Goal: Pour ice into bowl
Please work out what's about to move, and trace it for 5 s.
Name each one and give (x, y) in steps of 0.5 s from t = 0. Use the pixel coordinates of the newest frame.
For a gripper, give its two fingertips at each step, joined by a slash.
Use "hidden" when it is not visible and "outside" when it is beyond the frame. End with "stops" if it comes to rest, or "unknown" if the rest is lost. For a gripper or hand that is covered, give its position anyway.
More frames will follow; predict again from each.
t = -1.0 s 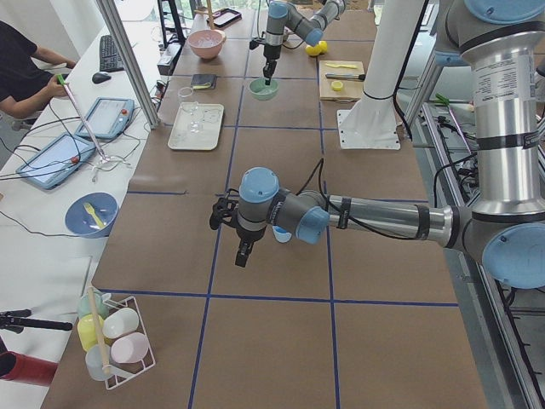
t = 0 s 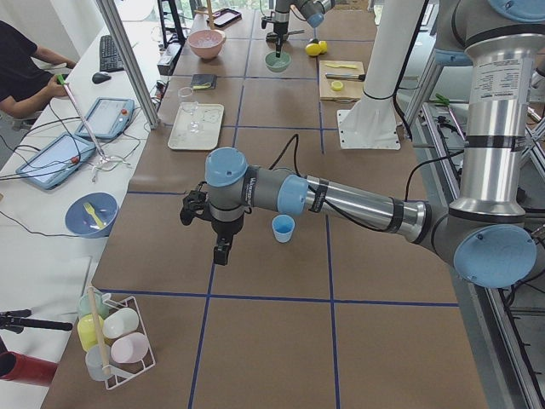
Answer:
robot's left gripper: (224, 262)/(233, 235) (224, 262)/(233, 235) (225, 262)/(234, 234) (225, 261)/(234, 234) (226, 264)/(235, 236) (227, 265)/(236, 237) (229, 268)/(237, 240) (232, 274)/(240, 246) (234, 277)/(241, 248) (247, 287)/(250, 258) (243, 284)/(247, 255)
robot's right gripper: (278, 60)/(278, 59) (283, 56)/(283, 56) (281, 58)/(281, 57) (279, 59)/(279, 58) (273, 45)/(275, 41) (270, 27)/(271, 22) (272, 8)/(270, 0) (275, 6)/outside (276, 9)/(274, 3) stops

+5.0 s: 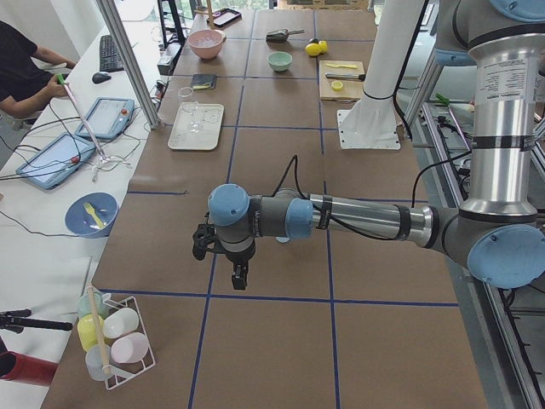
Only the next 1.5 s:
robot's left gripper: (243, 284)/(247, 255) (240, 284)/(246, 254) (236, 289)/(242, 257) (235, 293)/(240, 261)

